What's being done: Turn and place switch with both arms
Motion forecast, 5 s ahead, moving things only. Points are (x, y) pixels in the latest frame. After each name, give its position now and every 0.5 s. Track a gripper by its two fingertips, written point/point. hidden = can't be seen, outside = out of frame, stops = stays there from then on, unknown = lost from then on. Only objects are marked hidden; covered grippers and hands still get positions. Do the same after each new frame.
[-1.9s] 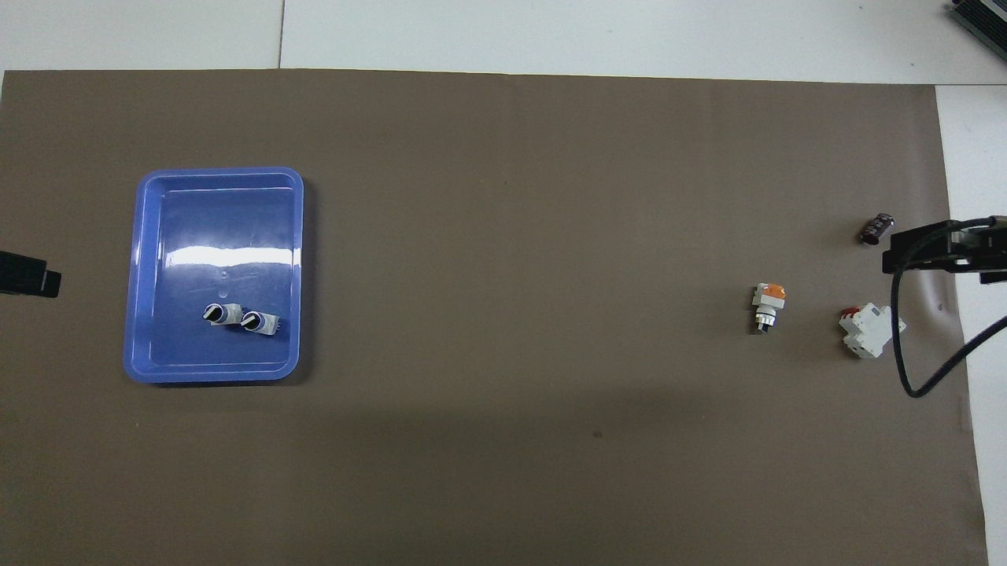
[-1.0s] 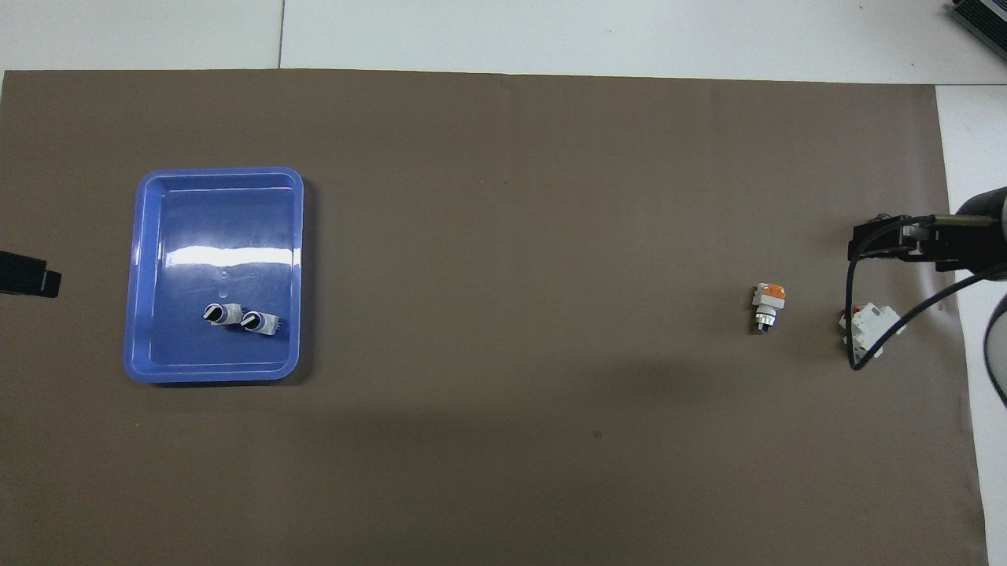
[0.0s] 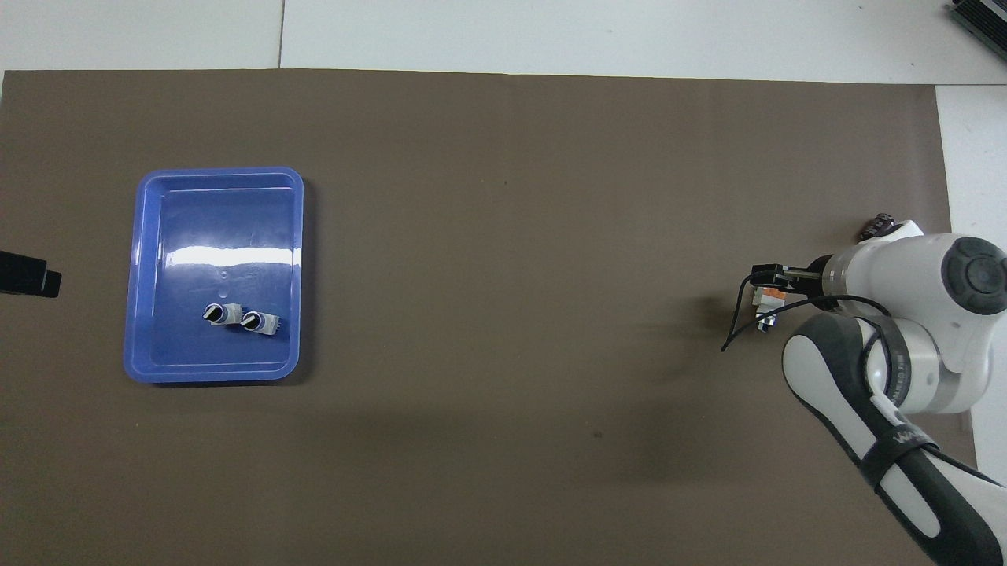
white and orange rotary switch: (768, 305) (768, 305) (768, 305) (715, 289) (623, 264) (554, 245) (445, 254) (389, 259) (377, 256) stops
robot's left gripper: (44, 283)/outside (44, 283)/outside (44, 283)/outside (44, 283)/outside (44, 289)/outside (56, 296)/outside (154, 304)/(79, 290) (282, 308)/(233, 294) (331, 282)/(292, 265) (361, 274)/(329, 255) (351, 271)/(323, 253)
robot's right gripper: (827, 282)/(768, 272) (809, 289)/(755, 277) (787, 289)/(762, 283) (741, 280)/(720, 266) (634, 265)/(618, 239) (548, 257)/(540, 221) (445, 277)/(443, 238) (385, 280)/(386, 241) (381, 275)/(383, 235) (371, 280)/(372, 240) (371, 279)/(372, 240)

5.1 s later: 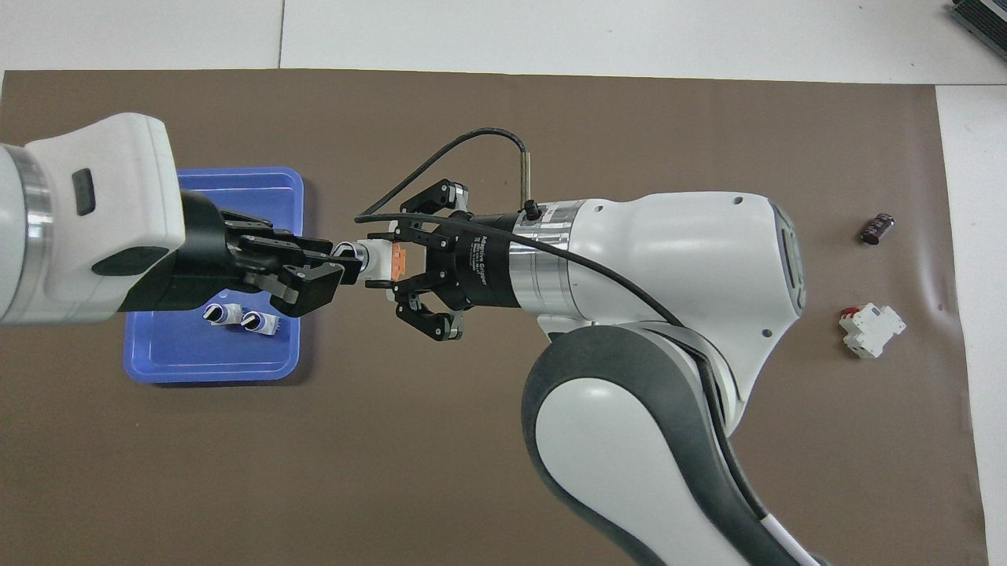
white and orange rotary switch: (371, 261) (371, 261) (369, 262) (368, 263) (368, 266) (373, 272) (379, 269) (381, 267) (383, 264) (390, 266) (408, 277)
robot's left gripper: (351, 271)/(324, 253) (348, 261)/(324, 244) (345, 257)/(325, 244) (340, 254)/(333, 249) (339, 253)/(331, 253) (339, 258)/(332, 263) (342, 258)/(338, 267) (342, 257)/(341, 268) (343, 256)/(343, 266) (345, 257)/(345, 267) (372, 270)/(373, 281)
robot's right gripper: (372, 279)/(373, 240) (369, 281)/(370, 241) (367, 282)/(368, 242) (367, 282)/(368, 243) (367, 284)/(368, 244) (370, 290)/(370, 250) (376, 289)/(376, 249) (378, 286)/(379, 246) (380, 283)/(381, 243) (380, 284)/(381, 243) (392, 310)/(390, 220)

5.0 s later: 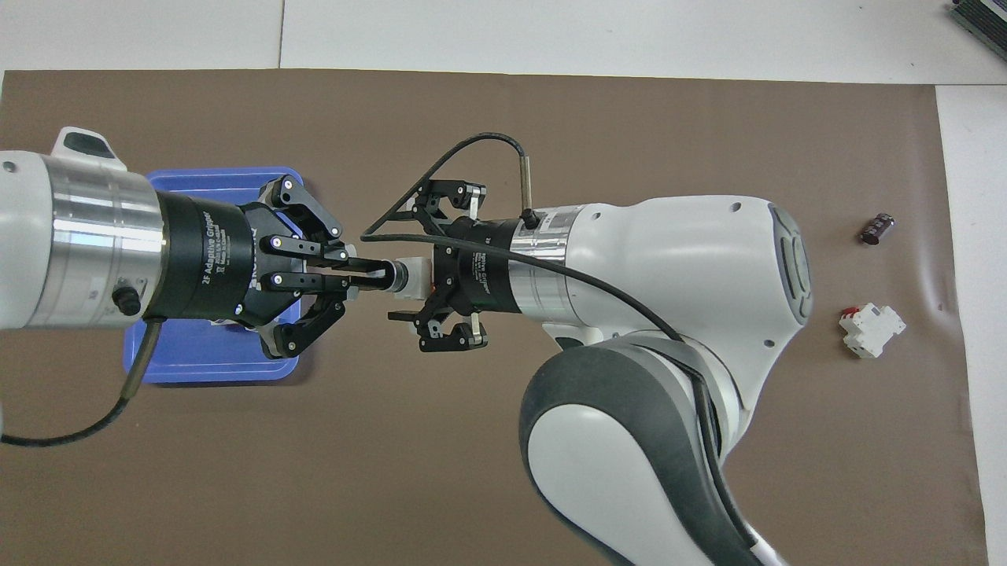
white and orange rotary switch: (409, 278) (376, 263) (297, 270) (256, 274) (249, 269) (251, 269) (259, 285) stops
robot's left gripper: (371, 270)/(372, 280) (336, 256)/(337, 266) (267, 265)/(266, 274) (220, 269)/(216, 274) (233, 261)/(227, 262) (238, 274)/(231, 273) (242, 260)/(187, 255) (205, 274)/(132, 258) (191, 302)/(119, 276) (134, 279)/(54, 251) (112, 256)/(29, 224)
robot's right gripper: (394, 309)/(392, 219) (439, 300)/(428, 209) (603, 242)/(568, 164) (770, 235)/(700, 200) (919, 266)/(834, 246) (973, 294)/(879, 276) (971, 300)/(877, 283) (976, 297)/(883, 282) (973, 295)/(878, 284) (976, 295)/(880, 283) (984, 296)/(887, 284)

